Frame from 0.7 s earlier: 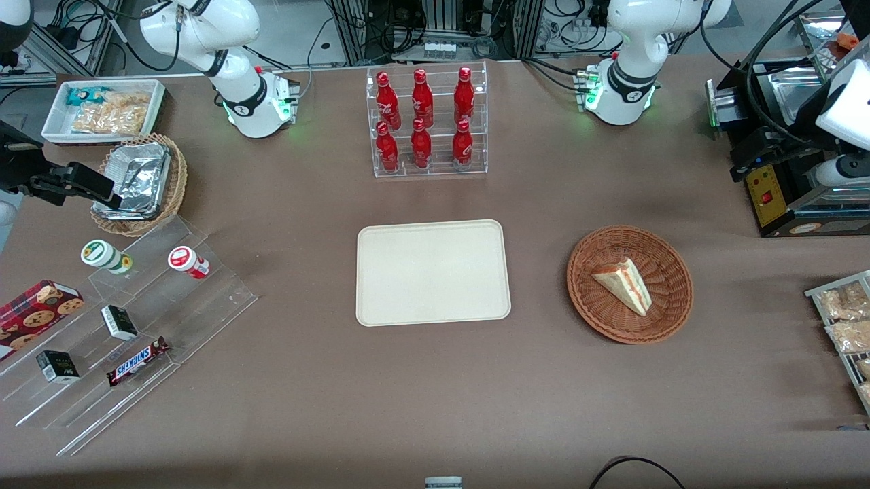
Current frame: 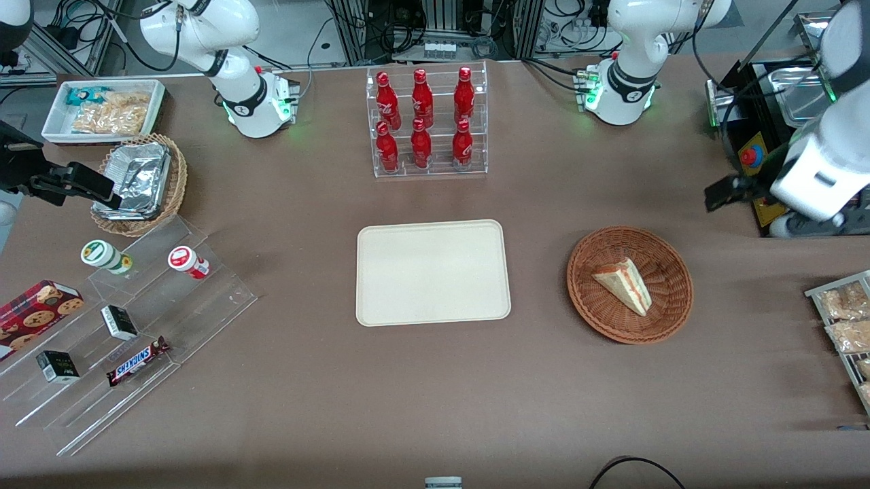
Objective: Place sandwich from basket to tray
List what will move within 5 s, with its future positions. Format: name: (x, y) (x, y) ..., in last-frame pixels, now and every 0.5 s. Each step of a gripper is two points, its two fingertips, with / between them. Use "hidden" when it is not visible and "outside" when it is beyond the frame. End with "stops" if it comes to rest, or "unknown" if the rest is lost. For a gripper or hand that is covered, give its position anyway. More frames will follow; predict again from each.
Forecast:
triangular sandwich: (624, 285) (624, 285) (624, 285) (624, 285) (624, 285) (632, 282) (596, 275) (511, 274) (457, 273) (433, 268) (430, 264)
gripper: (710, 206)/(764, 199) (652, 261)/(694, 250) (624, 279)/(649, 255) (619, 279)/(640, 252) (614, 284)/(633, 259) (626, 278)/(633, 269) (600, 265)/(605, 261) (500, 255)/(506, 252) (444, 260)/(449, 258) (429, 250)/(434, 249) (428, 247)/(435, 246)

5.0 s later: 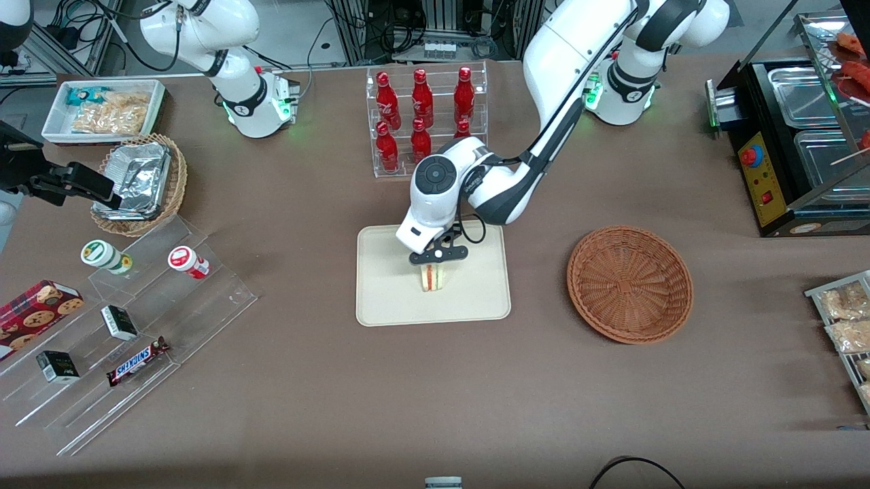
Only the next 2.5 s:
gripper: (427, 248)/(436, 246) (430, 246)/(466, 237) (518, 232)/(560, 212) (651, 187)/(703, 167) (720, 147)/(779, 140) (725, 141)/(785, 137)

